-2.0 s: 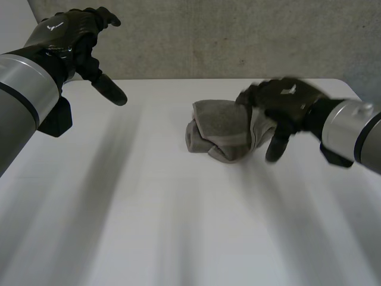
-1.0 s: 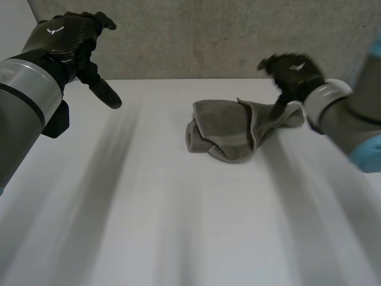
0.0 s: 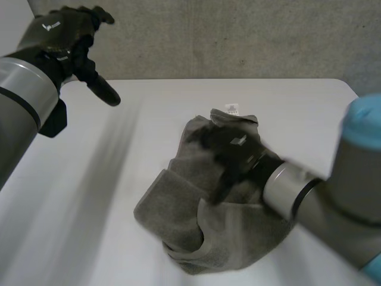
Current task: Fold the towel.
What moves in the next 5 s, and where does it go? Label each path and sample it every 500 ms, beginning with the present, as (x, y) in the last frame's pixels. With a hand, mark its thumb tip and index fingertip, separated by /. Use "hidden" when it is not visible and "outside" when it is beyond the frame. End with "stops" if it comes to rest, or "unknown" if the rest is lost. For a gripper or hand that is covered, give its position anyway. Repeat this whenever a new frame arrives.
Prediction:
gray towel: (221, 197) (224, 197) (228, 195) (219, 179) (202, 154) (182, 138) (162, 145) (174, 117) (189, 181) (177, 196) (183, 196)
left hand: (116, 102)/(113, 21) (183, 214)/(205, 154) (205, 238)/(224, 193) (189, 225)/(205, 183) (151, 193)/(165, 145) (114, 159)/(124, 114) (84, 113)/(90, 98) (85, 75)/(88, 50) (108, 170)/(119, 108) (113, 182)/(129, 114) (117, 204)/(136, 141)
right hand: (214, 201)/(188, 139) (281, 191)/(245, 147) (271, 163)/(253, 141) (260, 153)/(247, 134) (254, 157)/(237, 125) (240, 158)/(221, 121) (212, 140)/(198, 120) (258, 113)/(243, 87) (276, 185)/(245, 137) (261, 185)/(230, 146) (282, 175)/(258, 144)

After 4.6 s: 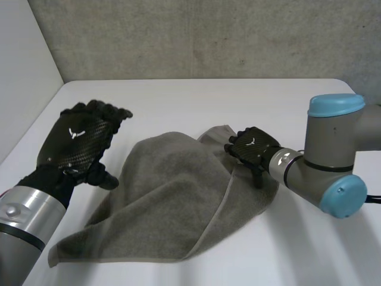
gray towel: (174, 200) (186, 195) (197, 190) (204, 187) (204, 188) (204, 188) (203, 187) (202, 185) (206, 178) (218, 166) (191, 57)
left hand: (114, 184)/(130, 115) (118, 209)/(138, 147) (121, 233)/(145, 179) (126, 248)/(154, 197) (135, 247)/(165, 194) (164, 238)/(186, 184) (196, 227)/(205, 178) (183, 197)/(186, 179) (153, 201)/(156, 185) (154, 154)/(158, 137) (104, 21)/(105, 7)
right hand: (258, 185)/(227, 148) (287, 172)/(266, 143) (317, 159)/(305, 137) (331, 156)/(323, 133) (324, 169)/(311, 133) (297, 173)/(280, 139) (274, 182)/(254, 155) (280, 169)/(266, 156) (299, 169)/(282, 153) (274, 157)/(262, 143) (279, 56)/(267, 37)

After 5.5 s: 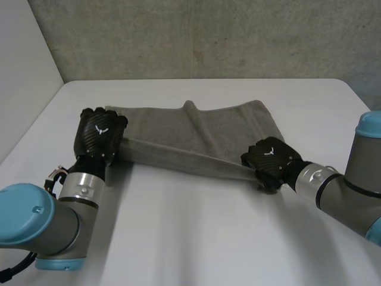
gray towel: (194, 140) (195, 144) (195, 143) (195, 142) (194, 144) (193, 145) (193, 145) (193, 145) (197, 127) (202, 104) (207, 144)
left hand: (116, 149)/(123, 132) (119, 162)/(126, 145) (119, 160)/(126, 144) (98, 170)/(108, 140) (115, 171)/(124, 132) (124, 172)/(130, 142) (137, 167)/(139, 137) (141, 162)/(141, 138) (113, 130)/(112, 107) (76, 92)/(75, 69) (87, 114)/(94, 91)
right hand: (262, 181)/(246, 163) (284, 180)/(276, 164) (292, 171)/(285, 156) (299, 170)/(291, 154) (296, 174)/(288, 159) (295, 179)/(286, 164) (294, 181)/(286, 165) (294, 183)/(285, 167) (314, 146)/(306, 126) (340, 99)/(331, 75) (321, 99)/(304, 80)

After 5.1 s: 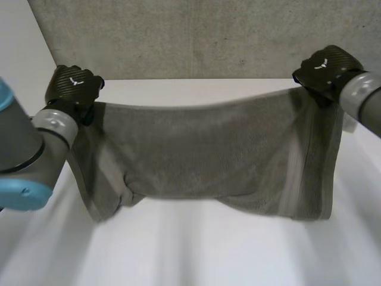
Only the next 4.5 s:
gray towel: (208, 153) (196, 86) (194, 115) (195, 134) (197, 130) (206, 141) (207, 145) (205, 146) (204, 150) (204, 150)
left hand: (89, 118)/(98, 95) (84, 80)/(89, 57) (95, 136)/(101, 114) (97, 167)/(105, 146) (89, 163)/(98, 141) (78, 154)/(89, 135) (92, 141)/(102, 125) (106, 130)/(114, 107) (97, 135)/(102, 82) (105, 165)/(104, 108)
right hand: (317, 99)/(298, 81) (306, 73)/(290, 51) (297, 146)/(282, 126) (299, 180)/(286, 161) (310, 170)/(298, 150) (342, 162)/(323, 142) (323, 143)/(306, 125) (297, 127)/(284, 108) (310, 148)/(292, 113) (317, 176)/(302, 144)

